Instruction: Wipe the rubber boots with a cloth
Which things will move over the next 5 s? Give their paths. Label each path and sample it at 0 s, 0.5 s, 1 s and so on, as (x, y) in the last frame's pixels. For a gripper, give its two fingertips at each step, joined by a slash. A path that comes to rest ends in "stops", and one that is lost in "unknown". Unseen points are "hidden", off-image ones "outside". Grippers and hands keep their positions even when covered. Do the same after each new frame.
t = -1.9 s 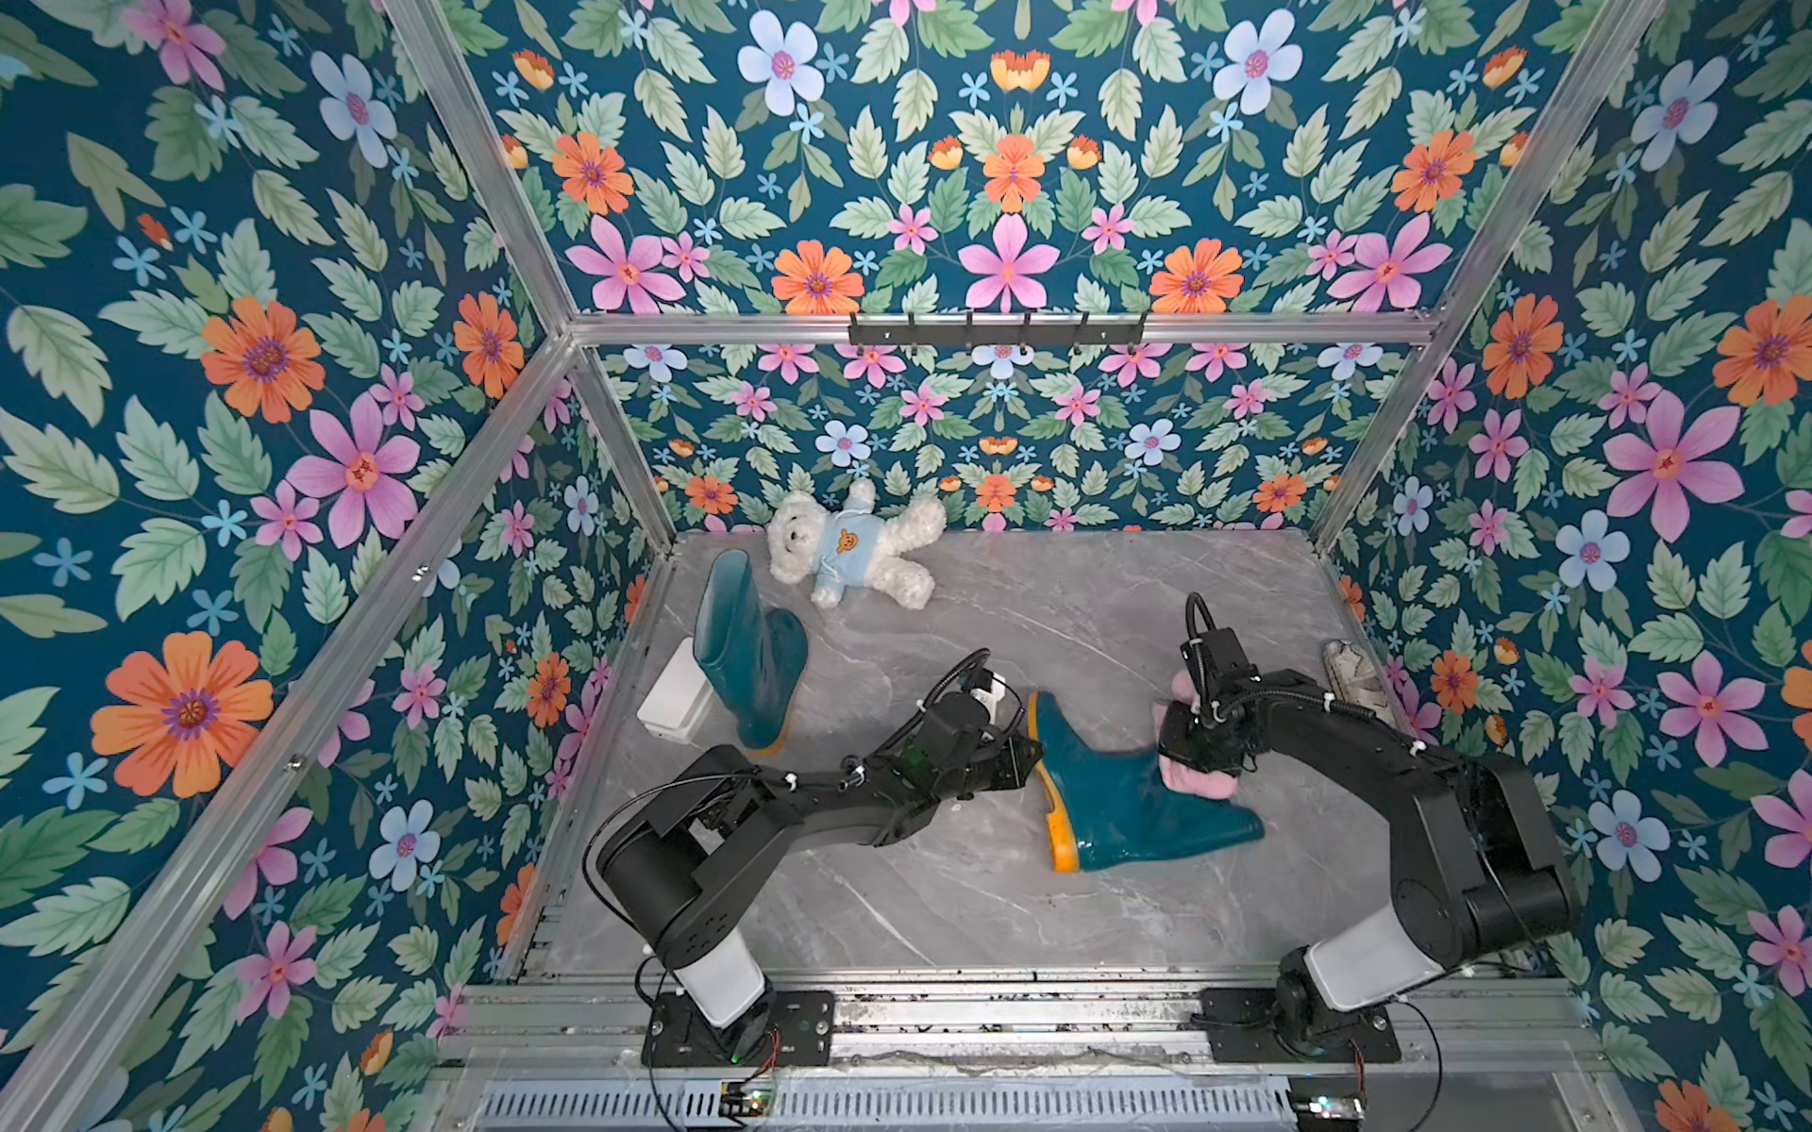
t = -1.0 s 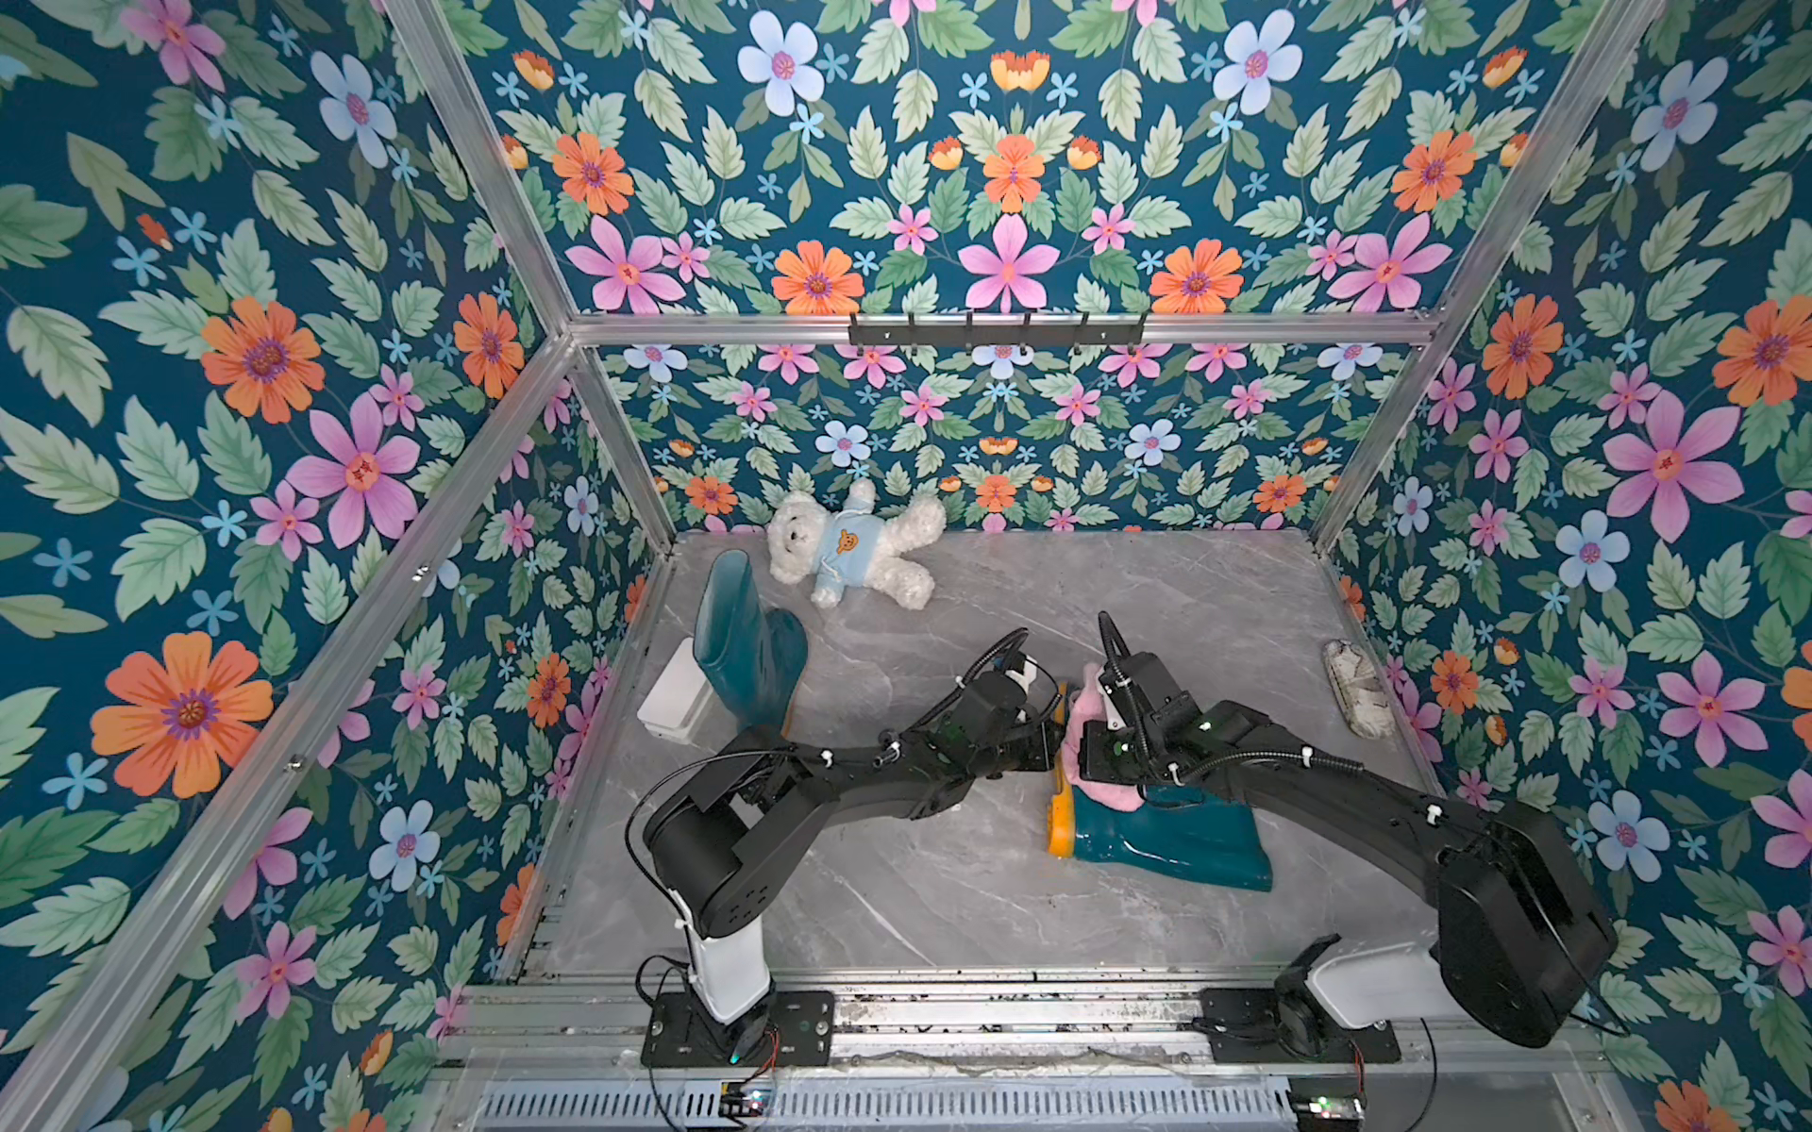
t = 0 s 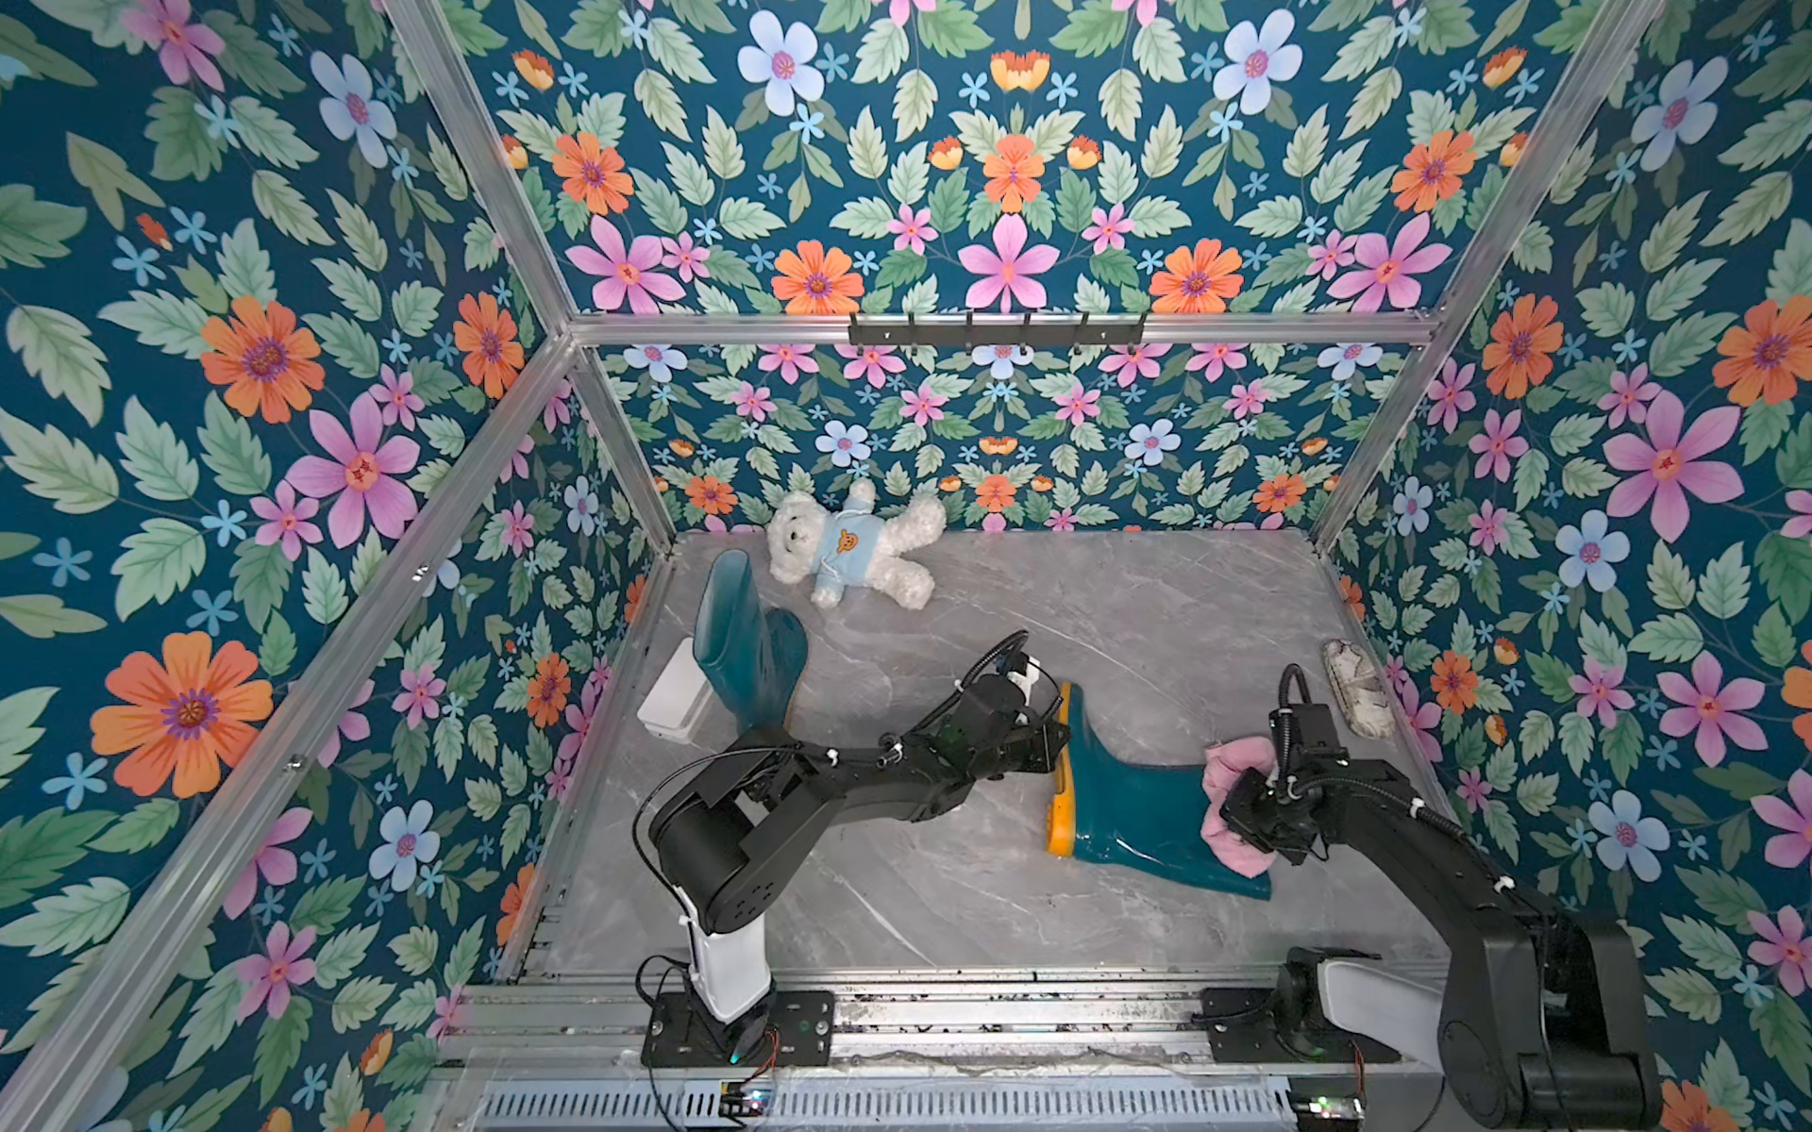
pink cloth: (1235, 804) (1161, 787) (1123, 825) (1216, 843) (1128, 842) (1183, 861) (1235, 883) (1239, 882) (1144, 809) (1115, 785) (1092, 760)
robot's right gripper: (1232, 826)/(1236, 829) (1156, 788)/(1160, 790) (1104, 820)/(1108, 822) (1229, 856)/(1233, 860) (1094, 820)/(1098, 821) (1168, 858)/(1173, 861) (1257, 870)/(1260, 875) (1249, 876)/(1253, 880) (1093, 808)/(1097, 809) (1081, 805)/(1085, 806) (1075, 749)/(1079, 750)

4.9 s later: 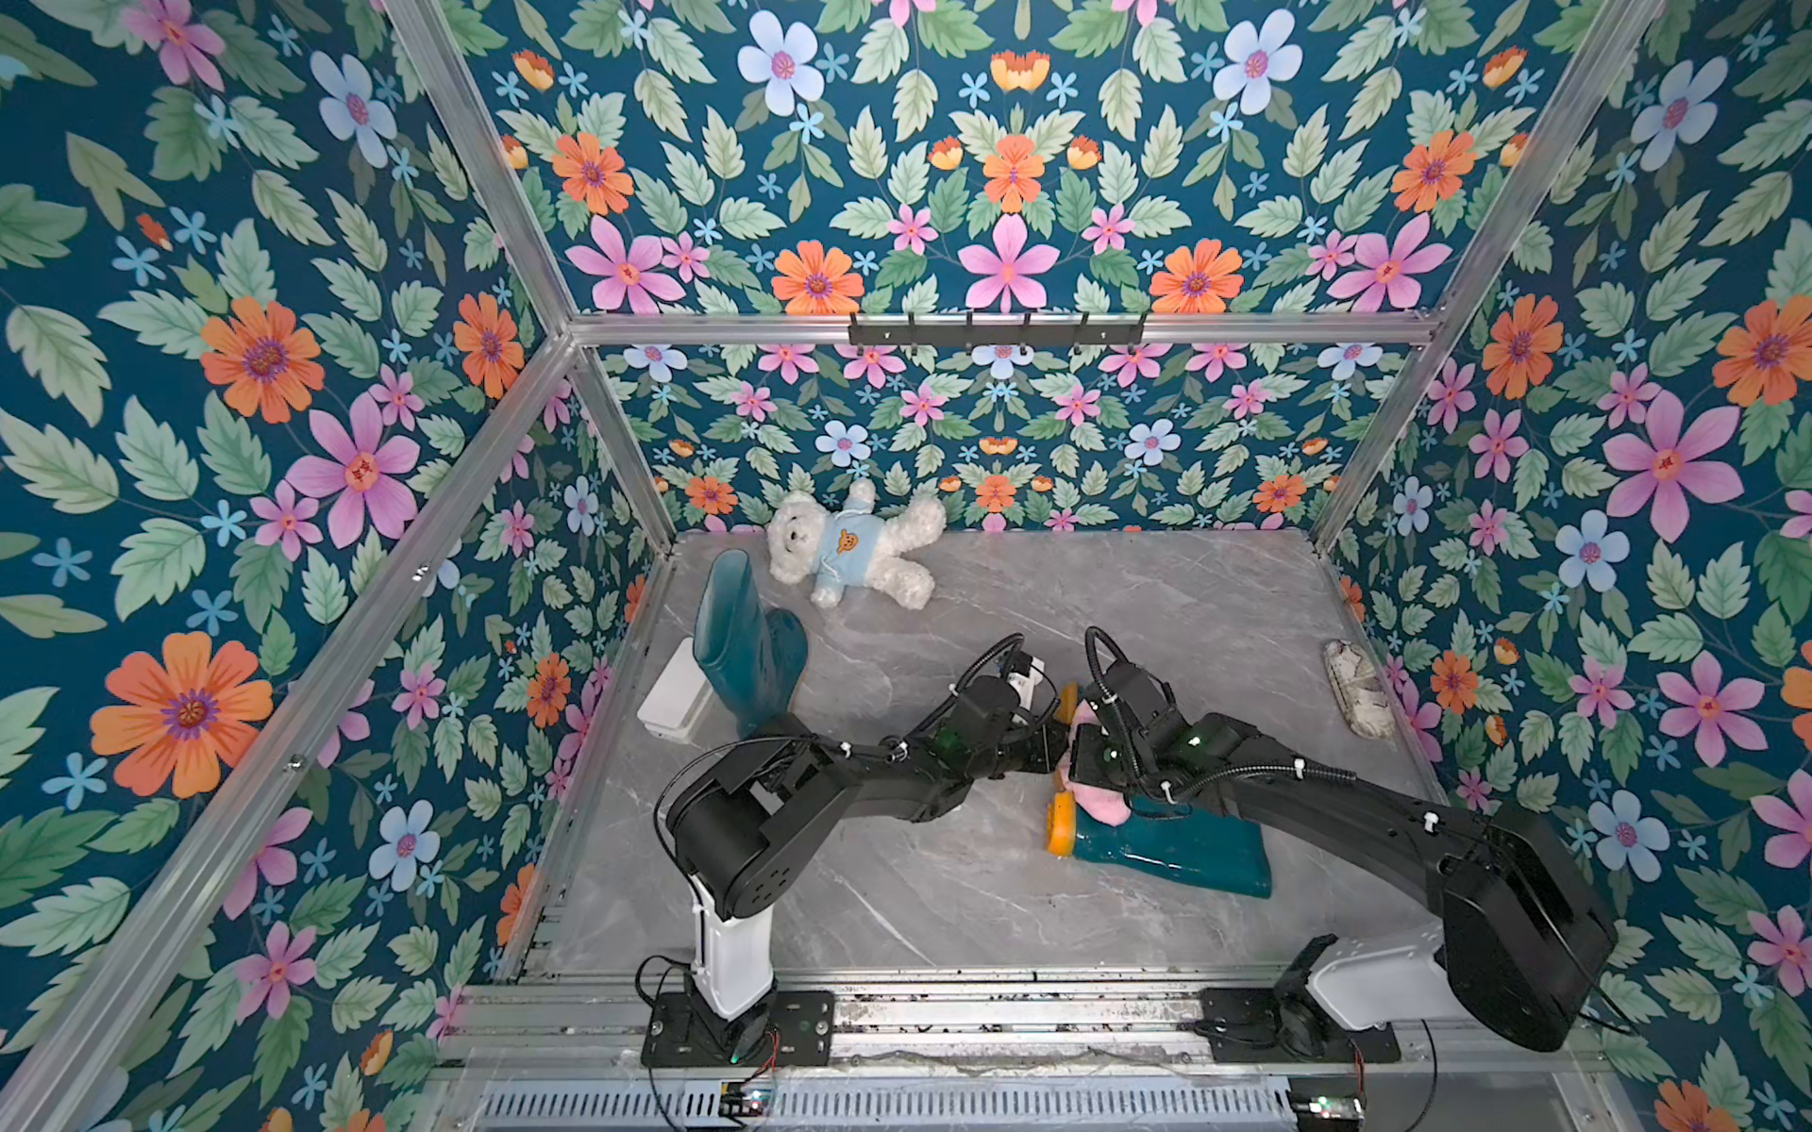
pink cloth: (1093, 767) (1087, 730) (1087, 727) (1091, 687) (1101, 652) (1087, 674) (1087, 679) (1124, 736) (1143, 709) (1143, 686) (1081, 684)
robot's right gripper: (1076, 758)/(1081, 759) (1073, 726)/(1077, 727) (1075, 724)/(1078, 726) (1085, 684)/(1089, 686) (1091, 633)/(1095, 635) (1078, 664)/(1081, 667) (1079, 679)/(1082, 682) (1118, 747)/(1122, 750) (1243, 776)/(1247, 779) (1134, 673)/(1138, 675) (1071, 680)/(1074, 682)

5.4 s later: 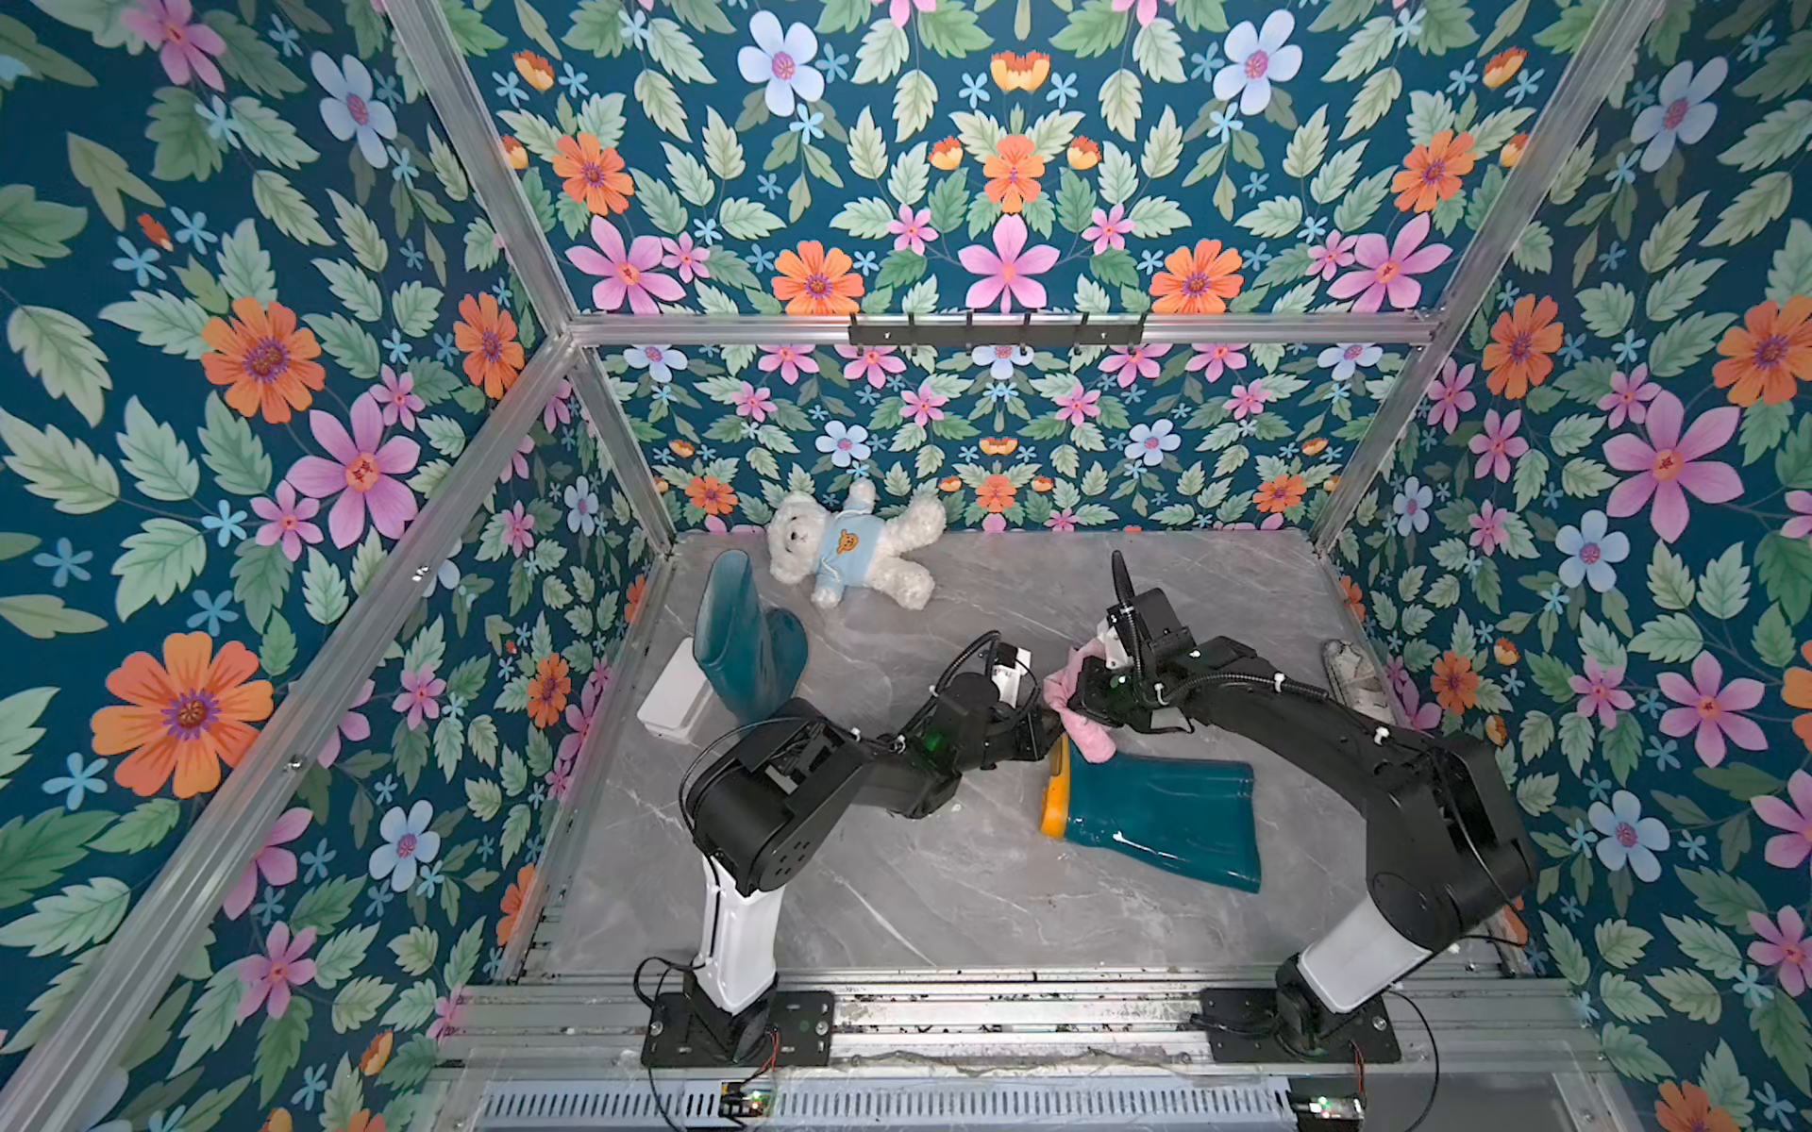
teal rubber boot with yellow sole: (1138, 798) (1138, 798) (1138, 798) (1138, 798) (1138, 798) (1138, 798) (1138, 798) (1138, 798) (1138, 793) (1114, 721) (1081, 666)
pink cloth: (1079, 702) (1070, 818) (1147, 784) (1294, 787) (1314, 779) (1304, 782) stops
robot's left gripper: (1059, 727)/(1064, 727) (1060, 728)/(1065, 728) (1060, 728)/(1065, 728) (1059, 728)/(1065, 728) (1059, 727)/(1064, 727) (1060, 727)/(1065, 727) (1059, 727)/(1064, 727) (1060, 728)/(1065, 728) (1059, 727)/(1064, 727) (1011, 724)/(1035, 722) (957, 734)/(987, 732)
robot's right gripper: (1068, 709)/(1072, 711) (1057, 827)/(1061, 828) (1140, 788)/(1144, 790) (1303, 782)/(1307, 786) (1303, 719)/(1351, 772) (1316, 688)/(1371, 751) (1226, 821)/(1268, 887) (1213, 857)/(1240, 923) (1217, 852)/(1219, 857) (1168, 679)/(1171, 682) (1138, 616)/(1142, 617)

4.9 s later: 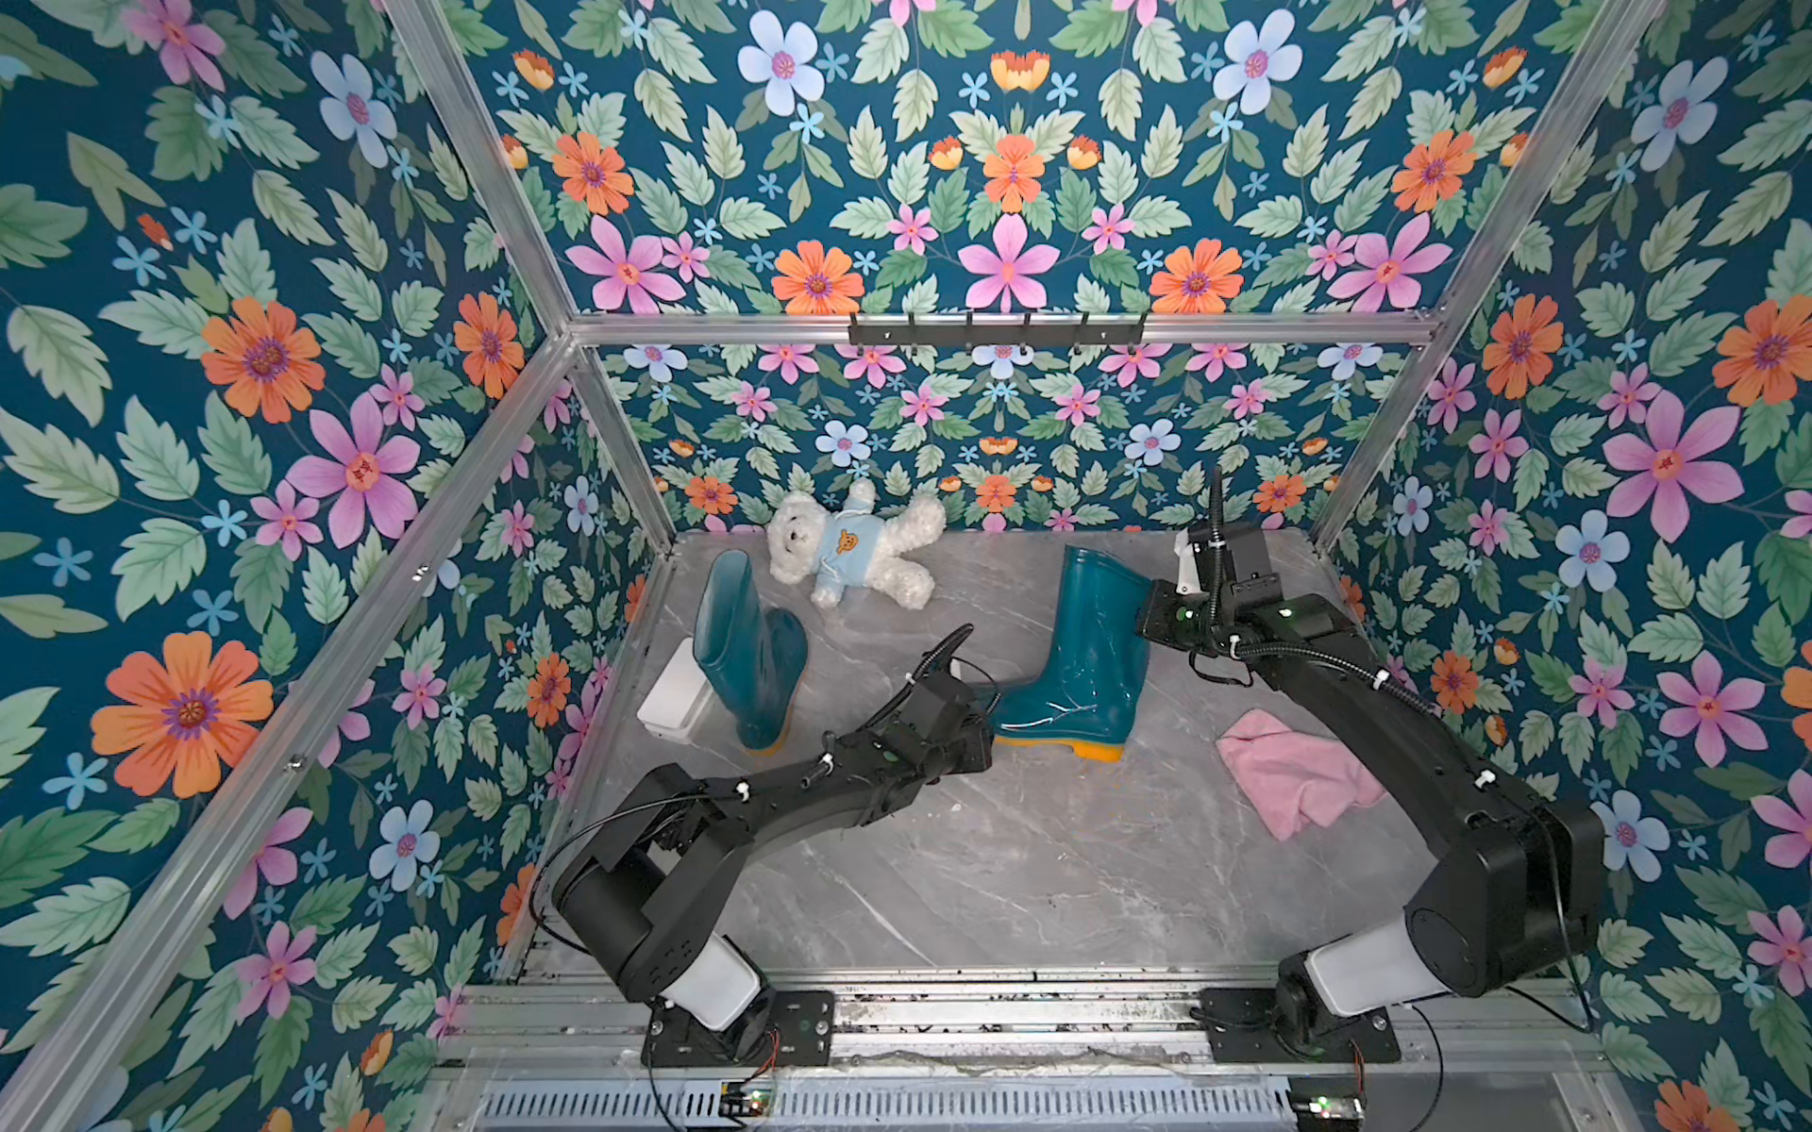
robot's left gripper: (962, 734)/(991, 732) (946, 736)/(976, 733) (942, 738)/(972, 734) (942, 732)/(972, 728) (935, 702)/(966, 697) (854, 734)/(893, 730) (786, 714)/(863, 704) (709, 709)/(794, 685) (676, 743)/(759, 708) (674, 735)/(749, 703) (668, 722)/(739, 691)
robot's right gripper: (1139, 612)/(1142, 613) (1132, 617)/(1135, 617) (1133, 655)/(1139, 655) (1124, 664)/(1175, 664) (1185, 663)/(1252, 660) (1215, 743)/(1292, 761) (1230, 714)/(1305, 730) (1224, 692)/(1295, 707) stops

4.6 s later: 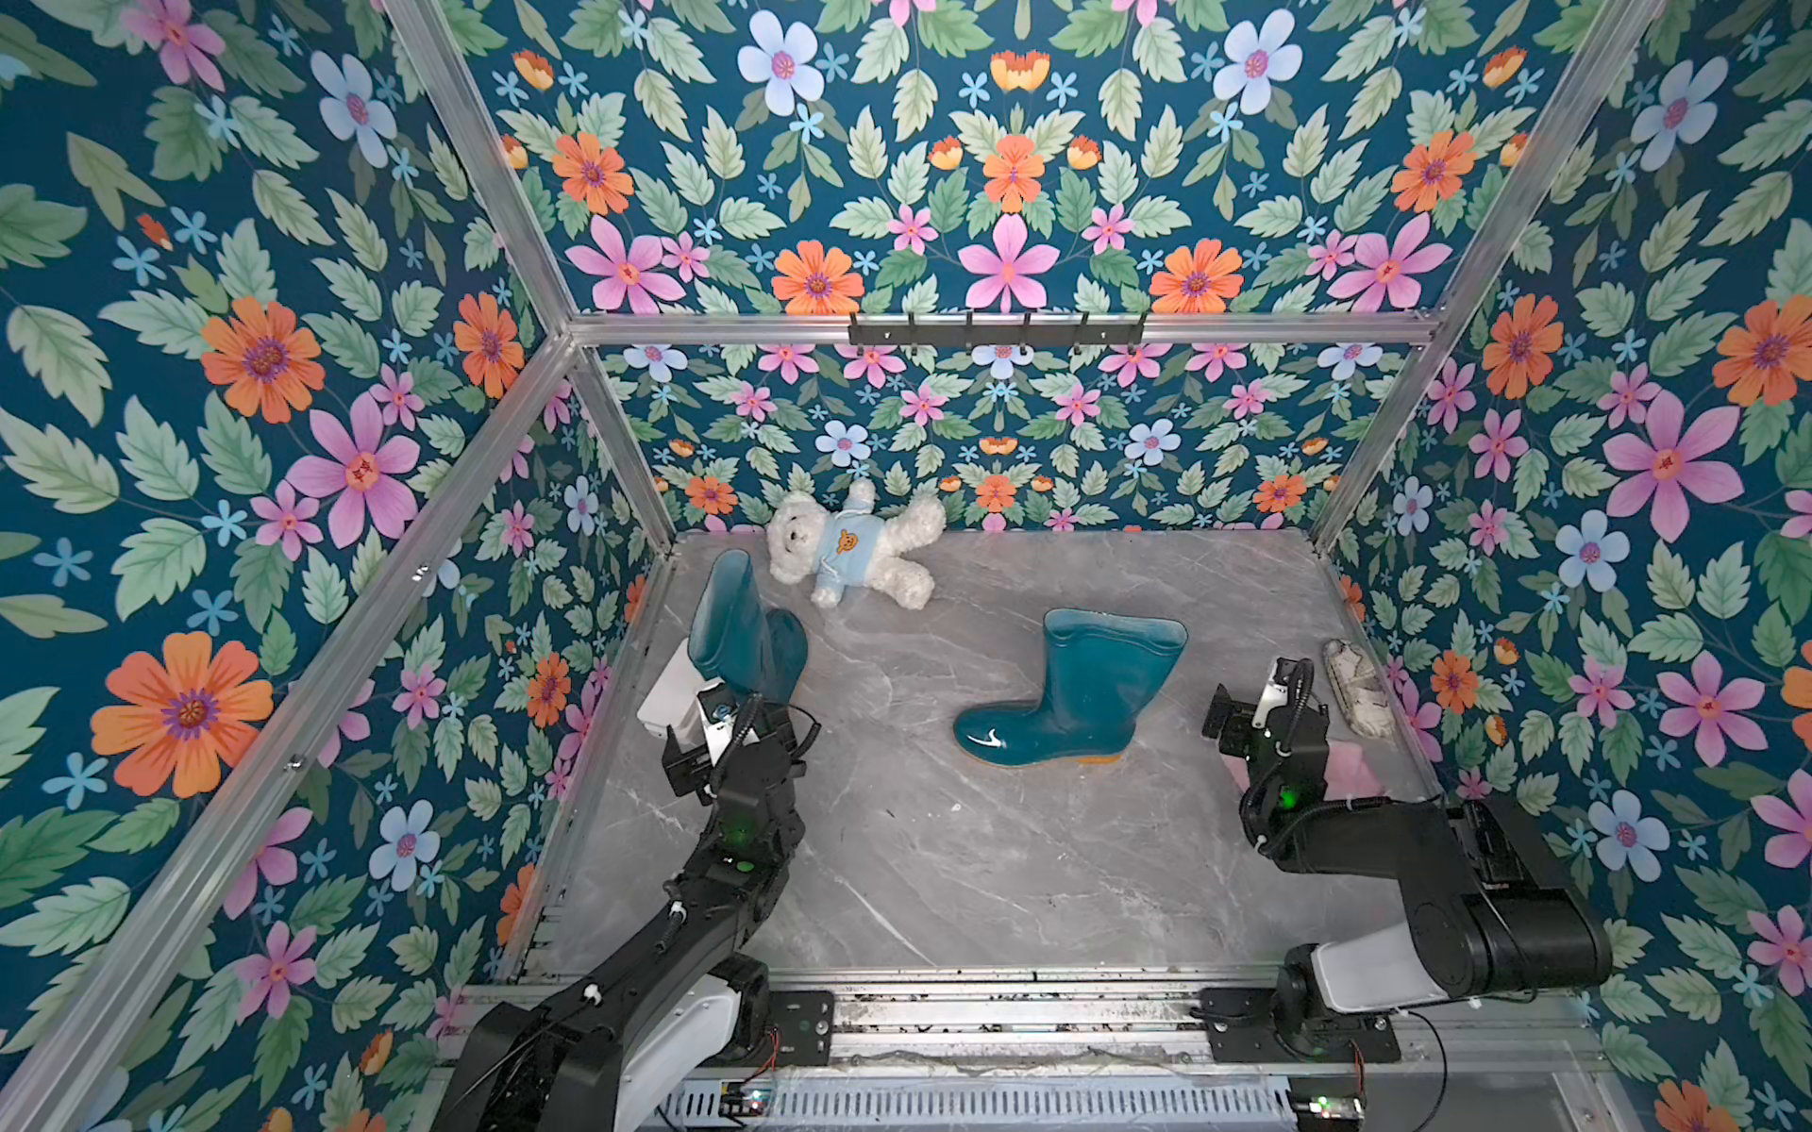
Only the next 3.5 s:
robot's left gripper: (672, 728)/(745, 696) (669, 722)/(739, 691) (672, 717)/(741, 689) (680, 713)/(748, 687) (694, 707)/(764, 688) stops

